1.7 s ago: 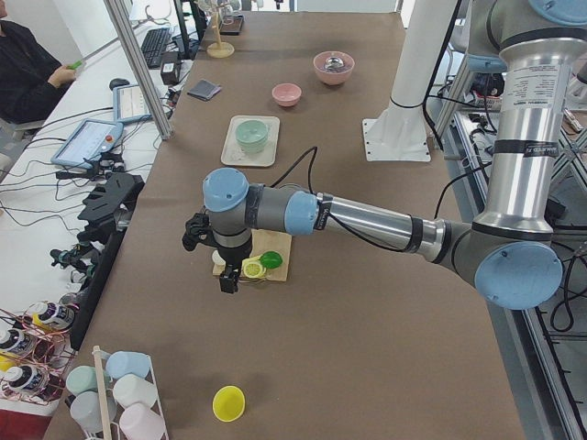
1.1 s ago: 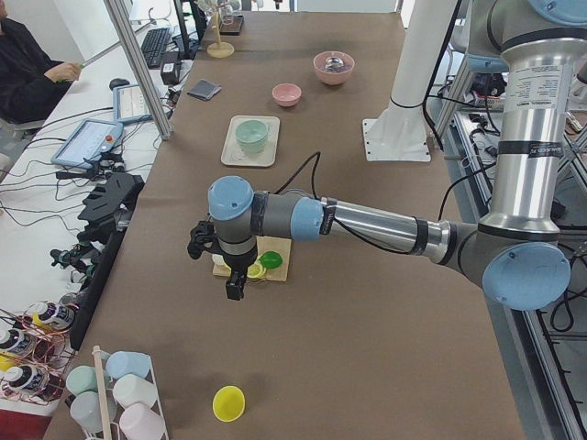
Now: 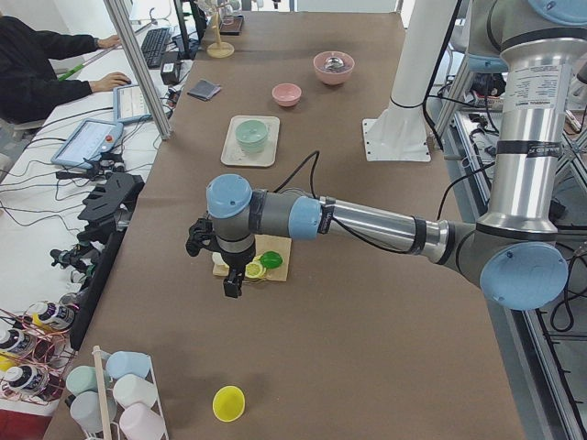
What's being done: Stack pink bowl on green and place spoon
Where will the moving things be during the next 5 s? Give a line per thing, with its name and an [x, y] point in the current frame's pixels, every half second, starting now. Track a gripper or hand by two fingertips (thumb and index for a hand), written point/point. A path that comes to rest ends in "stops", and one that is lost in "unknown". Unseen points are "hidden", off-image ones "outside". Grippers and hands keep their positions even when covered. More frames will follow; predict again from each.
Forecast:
human hand on the right: [115, 46]/[123, 41] [116, 43]/[123, 40] [120, 41]/[128, 38] [134, 42]/[144, 37] [147, 43]/[160, 36] [147, 43]/[160, 36] [147, 43]/[160, 36] [147, 43]/[160, 36] [146, 46]/[158, 39] [146, 48]/[156, 43] [146, 49]/[154, 45]
robot's left gripper: [237, 293]/[248, 263] [233, 295]/[244, 264] [228, 292]/[240, 262] [227, 289]/[239, 259] [227, 287]/[239, 256] [228, 281]/[239, 251] [227, 281]/[239, 250] stops
robot's right gripper: [277, 8]/[280, 2] [276, 9]/[279, 2] [276, 8]/[279, 2] [275, 8]/[277, 2] [267, 10]/[269, 4] [264, 35]/[267, 30] [272, 69]/[273, 63] [278, 80]/[279, 74] [284, 87]/[284, 81] stops

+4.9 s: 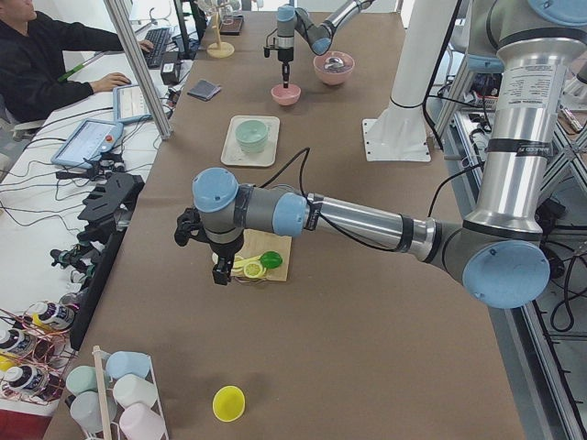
small pink bowl: [286, 94] [278, 85] [270, 77] [264, 75] [261, 75] [259, 76] [258, 76] [257, 75] [256, 78] [251, 92] [248, 105]
white spoon: hidden hidden [258, 220] [258, 220] [258, 220] [258, 220] [258, 219] [257, 216] [255, 212] [250, 205] [246, 200]
human hand on the left: [121, 74]/[131, 82] [121, 74]/[131, 82] [121, 74]/[131, 82] [121, 74]/[131, 82] [121, 74]/[131, 82] [121, 74]/[131, 82] [116, 74]/[126, 81] [107, 73]/[117, 80] [97, 71]/[107, 77] [83, 66]/[92, 72] [72, 63]/[80, 70]
human hand on the right: [146, 49]/[154, 45] [145, 49]/[154, 45] [145, 49]/[153, 45] [145, 49]/[153, 45] [145, 49]/[153, 45] [144, 49]/[152, 44] outside outside outside outside [75, 60]/[82, 62]
robot's left gripper: [227, 279]/[237, 249] [221, 252]/[233, 225] [229, 208]/[243, 189] [235, 216]/[250, 200] [241, 218]/[256, 203] [246, 221]/[260, 207] [248, 221]/[260, 210] [252, 214]/[254, 212] [247, 209]/[248, 208] [238, 201]/[239, 200] [236, 199]/[237, 197]
robot's right gripper: [285, 87]/[285, 87] [278, 77]/[278, 77] [271, 70]/[271, 70] [265, 69]/[266, 68] [263, 68]/[263, 68] [260, 70]/[260, 70] [259, 70]/[259, 70] [259, 70]/[259, 70] [257, 69]/[257, 69] [251, 79]/[251, 79] [250, 100]/[251, 100]

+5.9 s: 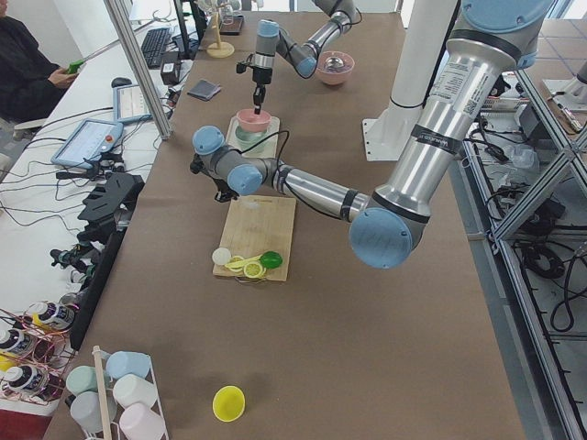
white spoon: [245, 199] [245, 198] [244, 198] [244, 197] hidden hidden [240, 117] [241, 129] stops
human hand on the left: [67, 70]/[77, 75] [68, 69]/[77, 75] [69, 69]/[77, 74] [69, 69]/[77, 73] [68, 69]/[76, 73] [64, 64]/[72, 70] [59, 59]/[66, 66] [62, 65]/[72, 72] [61, 65]/[69, 72] [58, 61]/[65, 67] [55, 56]/[61, 62]
robot's left gripper: [235, 198]/[236, 197] [235, 199]/[236, 197] [235, 199]/[236, 197] [233, 193]/[234, 192] [230, 146]/[231, 145] [234, 116]/[235, 115] [237, 113]/[239, 110] [236, 123]/[243, 107] [225, 158]/[232, 137] [211, 209]/[225, 187] [231, 273]/[242, 247]
robot's right gripper: [255, 113]/[256, 112] [254, 115]/[254, 115] [252, 115]/[253, 115] [250, 114]/[253, 111] [245, 97]/[250, 94] [250, 76]/[255, 73] [252, 72]/[256, 70] [250, 68]/[255, 66] [251, 50]/[255, 46] [266, 32]/[266, 24] [281, 9]/outside

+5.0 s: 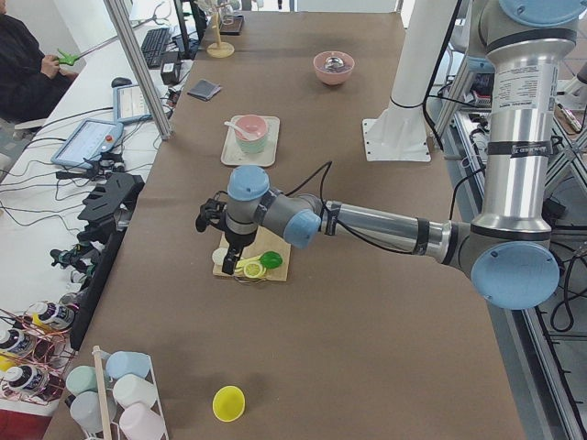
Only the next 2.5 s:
human hand on the left: [55, 56]/[61, 62] [58, 57]/[64, 63] [61, 58]/[67, 64] [64, 59]/[71, 66] [66, 60]/[75, 67] [69, 61]/[78, 68]
robot's left gripper: [231, 273]/[242, 247] [250, 315]/[256, 285] stops

